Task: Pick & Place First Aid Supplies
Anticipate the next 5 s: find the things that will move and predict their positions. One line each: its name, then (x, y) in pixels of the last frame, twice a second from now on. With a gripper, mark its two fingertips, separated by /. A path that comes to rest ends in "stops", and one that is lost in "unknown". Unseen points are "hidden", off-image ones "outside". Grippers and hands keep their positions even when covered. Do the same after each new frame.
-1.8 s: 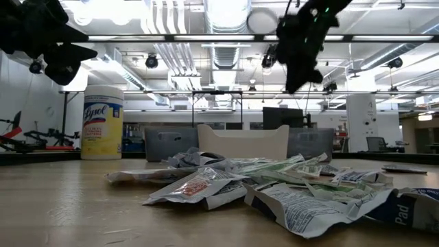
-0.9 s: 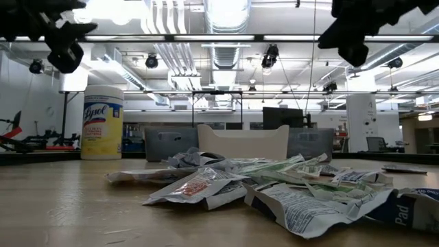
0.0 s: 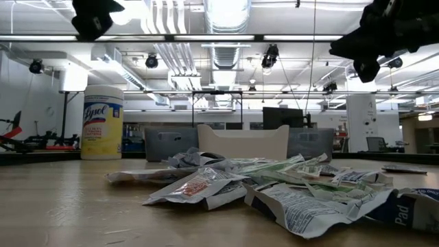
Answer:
white printed sachet: (145, 175) (145, 175) (145, 175) (145, 175) (145, 175) (145, 175) (145, 175) (145, 175) (144, 174) (143, 173) (141, 139)
robot's left gripper: (128, 12)/outside (137, 47)/(135, 28) (132, 108)/(132, 97) (129, 136)/(130, 130) (140, 131)/(143, 121) (147, 127)/(149, 117) (151, 142)/(154, 134) (148, 162)/(148, 160) (147, 174)/(146, 175) (145, 184)/(144, 185) (134, 154)/(134, 154)
robot's right gripper: (330, 49)/(329, 54) (338, 47)/(336, 51) (338, 48)/(337, 52) (338, 49)/(337, 53) (338, 49)/(337, 53) (338, 49)/(337, 53) (338, 53)/(337, 57) (338, 53)/(337, 57) stops

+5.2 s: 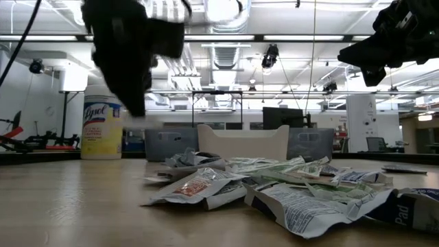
white printed sachet: (140, 122) (193, 71) (232, 28) (264, 26) (296, 25) (288, 43) (284, 49) (284, 50) (285, 56) (289, 77) (295, 111)
robot's left gripper: (145, 115)/(145, 115) (190, 62)/(190, 62) (219, 26)/(219, 26) (250, 18)/(250, 18) (278, 23)/(278, 23) (272, 35)/(272, 35) (270, 39)/(270, 39) (270, 39)/(270, 39) (270, 40)/(270, 40) (224, 32)/(230, 37) (191, 71)/(198, 73)
robot's right gripper: (339, 56)/(337, 60) (338, 56)/(337, 60) (338, 52)/(336, 56) (339, 10)/(337, 15) (324, 28)/(323, 33) (311, 33)/(309, 45) (290, 37)/(289, 52) (282, 54)/(283, 63) (283, 58)/(283, 58) (293, 82)/(293, 82) (299, 118)/(299, 119)

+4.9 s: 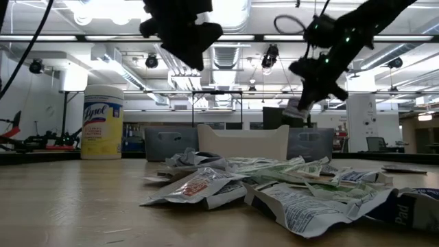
white printed sachet: (296, 110) (292, 118) (296, 138) hidden hidden hidden hidden hidden hidden hidden hidden
robot's left gripper: (194, 67)/(201, 69) (181, 80)/(188, 81) (166, 78)/(173, 77) (163, 79)/(169, 78) (163, 81)/(169, 81) (168, 85)/(172, 83) (181, 93)/(185, 89) (177, 54)/(173, 37) (167, 129)/(158, 129) (180, 134)/(172, 136) (174, 139)/(161, 141)
robot's right gripper: (299, 112)/(299, 112) (293, 124)/(293, 124) (295, 136)/(295, 136) (296, 141)/(298, 141) (302, 112)/(306, 112) (323, 65)/(326, 69) (338, 48)/(338, 54) (335, 54)/(335, 60) (335, 56)/(335, 61) (329, 68)/(329, 74) (329, 74)/(328, 78)

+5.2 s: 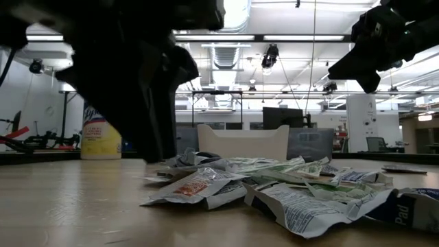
square bandage in white wrapper: (193, 167) (194, 167) (195, 167) (197, 169) (202, 168) (205, 155) (207, 133) (208, 112) (245, 76) (249, 144) (248, 163)
robot's left gripper: (168, 156)/(154, 161) (165, 160)/(152, 167) (170, 160)/(159, 168) (176, 166)/(167, 177) (175, 173)/(166, 185) (181, 167)/(178, 174) (183, 166)/(183, 166) (196, 70)/(196, 70) (242, 43)/(242, 43) (273, 35)/(273, 35) (248, 72)/(248, 72)
robot's right gripper: (328, 74)/(328, 78) (328, 73)/(328, 79) (328, 74)/(328, 78) (328, 73)/(328, 78) (328, 73)/(328, 77) (327, 72)/(327, 77) (327, 72)/(327, 76) (327, 71)/(327, 77) (329, 62)/(328, 66) (335, 53)/(332, 60) (336, 51)/(331, 62)

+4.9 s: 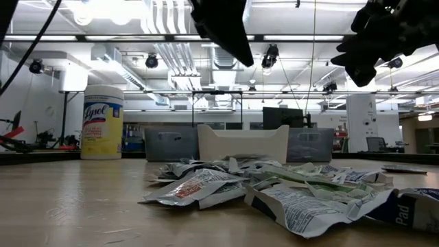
square bandage in white wrapper: (248, 163) (248, 163) (248, 163) (248, 163) (248, 163) (247, 165) (244, 166) (243, 167) (244, 163) (244, 153) (260, 136)
robot's left gripper: (250, 63)/(250, 63) (251, 101)/(256, 96) (261, 103)/(253, 106) (272, 119)/(264, 121) (271, 139)/(261, 141) (263, 163)/(253, 166) (259, 172)/(249, 175) (263, 170)/(258, 171) (261, 170)/(260, 171) (259, 168)/(259, 168) (278, 137)/(278, 137)

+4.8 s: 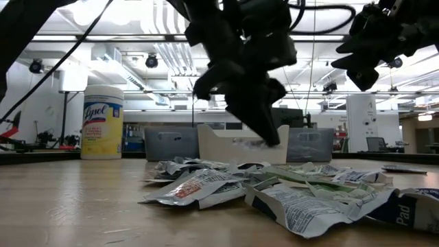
square bandage in white wrapper: (254, 143) (269, 126) (294, 84) (298, 73) (302, 67) (301, 69) (302, 73) (292, 60) (284, 54) stops
robot's left gripper: (277, 143)/(277, 143) (282, 124)/(282, 124) (294, 83)/(294, 83) (294, 69)/(294, 69) (296, 67)/(296, 67) (296, 67)/(296, 67) (296, 67)/(296, 67) (276, 54)/(276, 54) (282, 50)/(282, 50) stops
robot's right gripper: (336, 54)/(332, 66) (349, 46)/(343, 61) (352, 54)/(349, 77) (318, 58)/(321, 83) (303, 63)/(307, 87) (300, 73)/(302, 82) (300, 76)/(300, 76) (304, 88)/(304, 88) (309, 62)/(309, 62) (307, 48)/(306, 62) (287, 45)/(288, 65)

